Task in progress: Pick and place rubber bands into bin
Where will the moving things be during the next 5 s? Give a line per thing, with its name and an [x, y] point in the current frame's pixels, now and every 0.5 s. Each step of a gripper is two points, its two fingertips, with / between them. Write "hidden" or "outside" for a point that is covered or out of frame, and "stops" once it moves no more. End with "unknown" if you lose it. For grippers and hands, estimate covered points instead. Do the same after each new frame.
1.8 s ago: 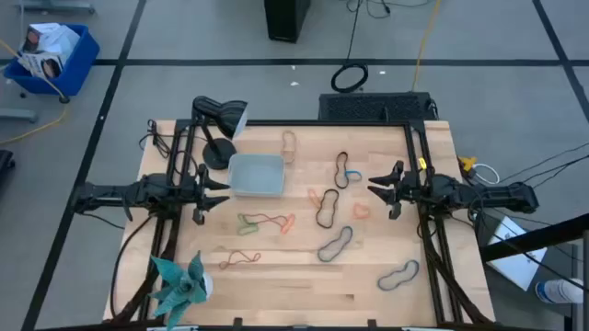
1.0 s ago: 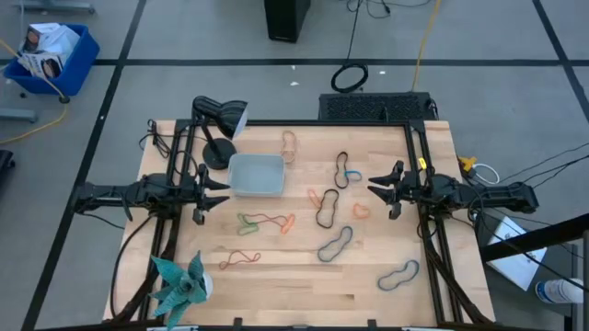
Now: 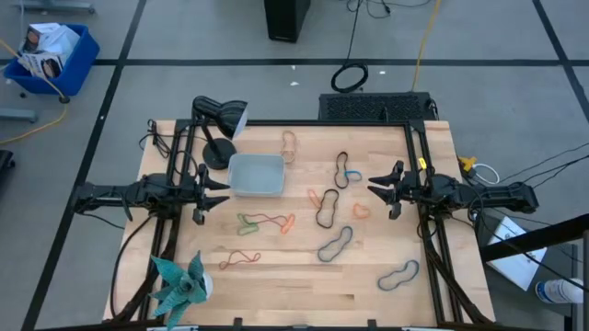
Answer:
robot's left gripper: [230, 188]/[230, 198] [230, 188]/[230, 198] [230, 188]/[230, 198] [230, 188]/[230, 198] [230, 188]/[230, 198] [230, 188]/[230, 198] [230, 188]/[230, 198] [230, 188]/[230, 197] [230, 188]/[230, 197] [230, 191]/[228, 201] [240, 196]/[239, 205]

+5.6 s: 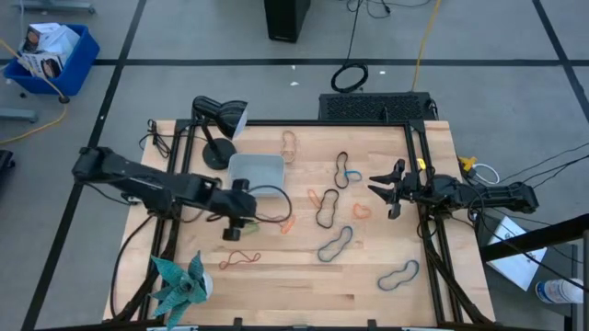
robot's left gripper: [256, 210]/[254, 220] [269, 212]/[269, 221] [270, 216]/[270, 225] [269, 221]/[268, 225] [271, 221]/[271, 221] [266, 204]/[266, 204] [254, 176]/[254, 176] [256, 168]/[256, 168] [256, 175]/[256, 175] stops

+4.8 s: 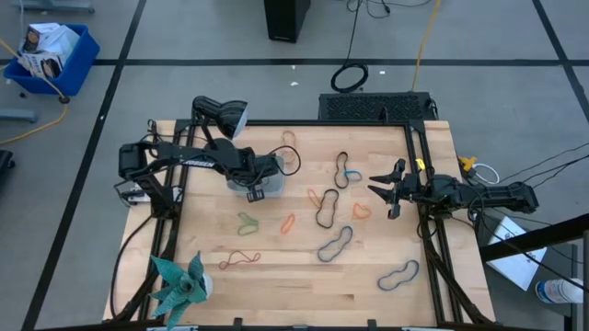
robot's left gripper: [256, 175]/[256, 177] [255, 172]/[257, 180] [256, 167]/[259, 176] [259, 189]/[259, 200] [250, 204]/[248, 215] [248, 210]/[246, 220] [247, 212]/[245, 222] [246, 213]/[245, 221] [248, 218]/[248, 218] [259, 208]/[259, 208] [259, 182]/[259, 183]

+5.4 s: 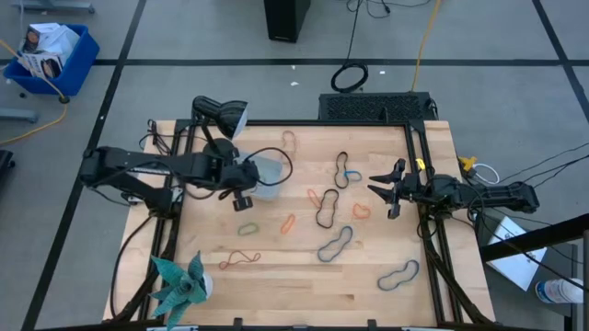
robot's left gripper: [250, 178]/[250, 178] [249, 180]/[249, 181] [247, 180]/[248, 182] [247, 180]/[248, 182] [247, 180]/[248, 182] [262, 181]/[262, 184] [264, 208]/[263, 210] [264, 207]/[264, 213] [255, 213]/[255, 222] [245, 219]/[247, 226] [245, 219]/[246, 226]

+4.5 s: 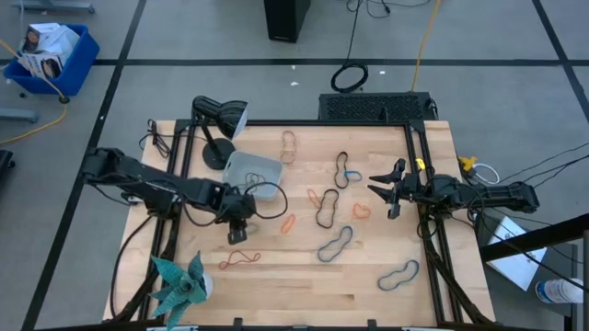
robot's left gripper: [246, 218]/[247, 226] [245, 219]/[246, 226] [244, 222]/[245, 229] [246, 227]/[246, 227] [252, 224]/[252, 224] [253, 197]/[253, 197] [251, 176]/[251, 176] [256, 175]/[256, 175] [258, 181]/[258, 181] stops

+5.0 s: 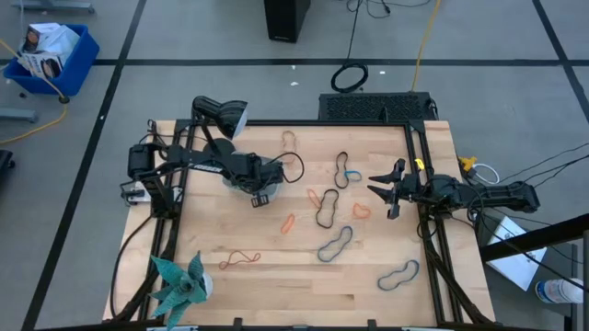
orange rubber band: [288, 223] [288, 223] [288, 223] [288, 223] [288, 223] [288, 223] [288, 223] [288, 223] [287, 223] [281, 217] [265, 178]
robot's left gripper: [259, 180]/[259, 182] [259, 179]/[260, 183] [258, 177]/[260, 185] [259, 170]/[263, 182] [265, 178]/[268, 190] [280, 202]/[280, 215] [286, 223]/[284, 236] [286, 225]/[285, 238] [286, 227]/[285, 232] [282, 221]/[282, 221] [264, 179]/[264, 180]

